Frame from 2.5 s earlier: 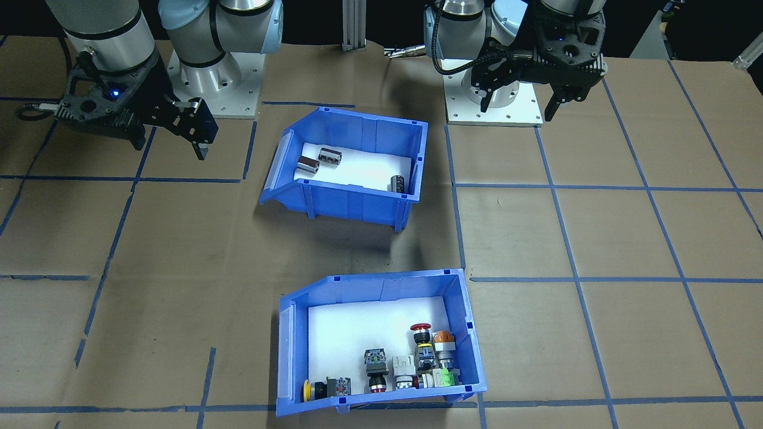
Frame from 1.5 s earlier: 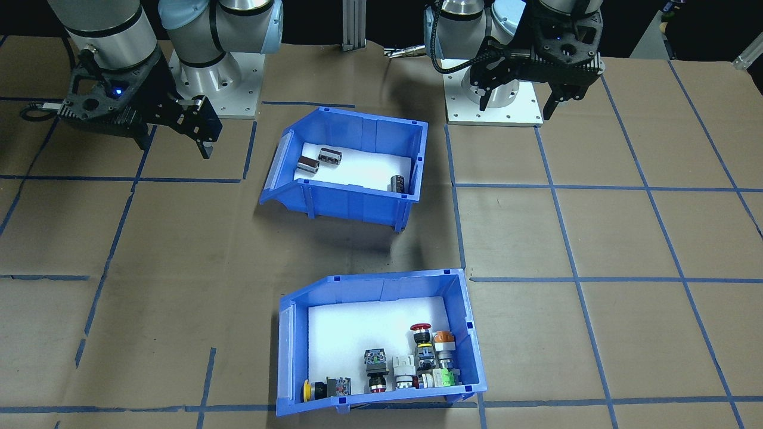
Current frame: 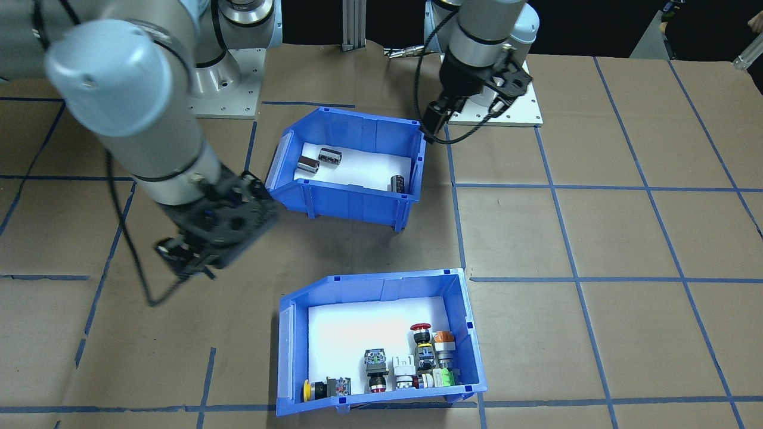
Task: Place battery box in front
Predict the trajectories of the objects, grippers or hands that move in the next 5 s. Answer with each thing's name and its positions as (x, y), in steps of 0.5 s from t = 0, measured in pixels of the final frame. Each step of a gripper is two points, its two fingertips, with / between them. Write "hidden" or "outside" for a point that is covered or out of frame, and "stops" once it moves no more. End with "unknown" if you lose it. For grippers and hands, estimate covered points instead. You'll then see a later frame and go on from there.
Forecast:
blue bin with batteries: (347, 168) (347, 168) (347, 168) (347, 168) (348, 167) (349, 167) (367, 176) (388, 186) (396, 217) (379, 284) (362, 350)
blue bin with push buttons: (380, 341) (380, 341) (380, 341) (380, 341) (380, 343) (380, 344) (299, 354) (199, 366) (131, 354) (117, 300) (103, 246)
left gripper: (227, 260)/(203, 278) (290, 269)/(274, 287) (353, 277)/(346, 296) (399, 285)/(398, 303) (398, 290)/(398, 304) (397, 296)/(397, 305) (309, 309)/(307, 318) (203, 323)/(198, 334) (128, 311)/(122, 322) (108, 252)/(103, 261) (89, 192)/(84, 200)
right gripper: (428, 139)/(489, 112) (415, 129)/(457, 107) (402, 119)/(426, 102) (391, 113)/(401, 101) (388, 118)/(395, 107) (384, 122)/(389, 113) (396, 134)/(399, 126) (410, 147)/(414, 140) (414, 180)/(417, 173) (398, 247)/(401, 238) (383, 313)/(385, 304)

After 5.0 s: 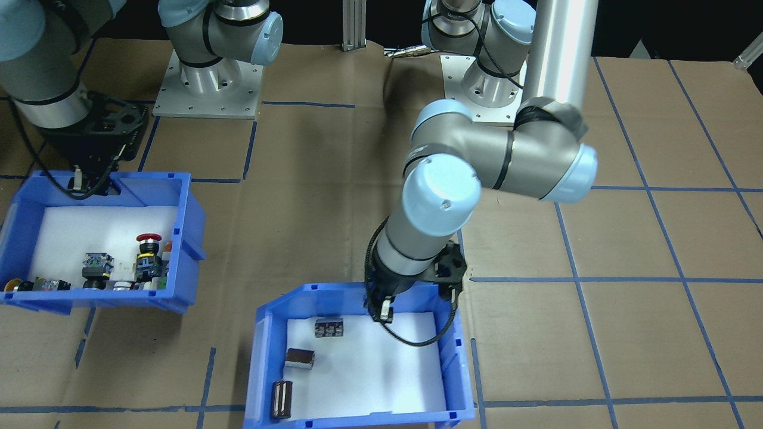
blue bin with batteries: (360, 356) (341, 359) (324, 362) stops
blue bin with push buttons: (101, 241) (113, 236) (124, 232) (124, 232) (132, 228) (173, 207) (219, 193) (268, 186) (293, 184) (304, 185) (314, 186)
left gripper: (87, 187)/(82, 194) (101, 181)/(97, 188) (114, 175)/(110, 182) (114, 175)/(110, 182) (123, 172)/(119, 179) (170, 155)/(167, 162) (223, 144)/(221, 151) (279, 138)/(278, 145) (306, 137)/(306, 145) (317, 140)/(317, 147) (325, 141)/(325, 149)
right gripper: (381, 319)/(384, 310) (364, 324)/(366, 315) (349, 329)/(351, 319) (354, 334)/(358, 317) (367, 319)/(381, 297) (416, 218)/(476, 204) (450, 151)/(525, 146) (472, 112)/(534, 117) (480, 100)/(539, 108) (482, 102)/(542, 110) (484, 105)/(544, 112)

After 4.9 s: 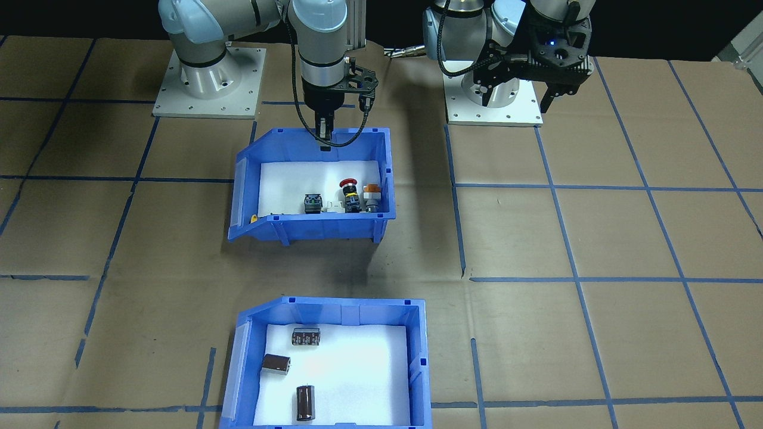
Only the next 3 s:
left gripper: (325, 142)/(325, 149) (323, 137)/(323, 151) (288, 143)/(265, 155) (250, 149)/(202, 160) (216, 156)/(148, 164) (203, 168)/(136, 165) (194, 178)/(128, 166)

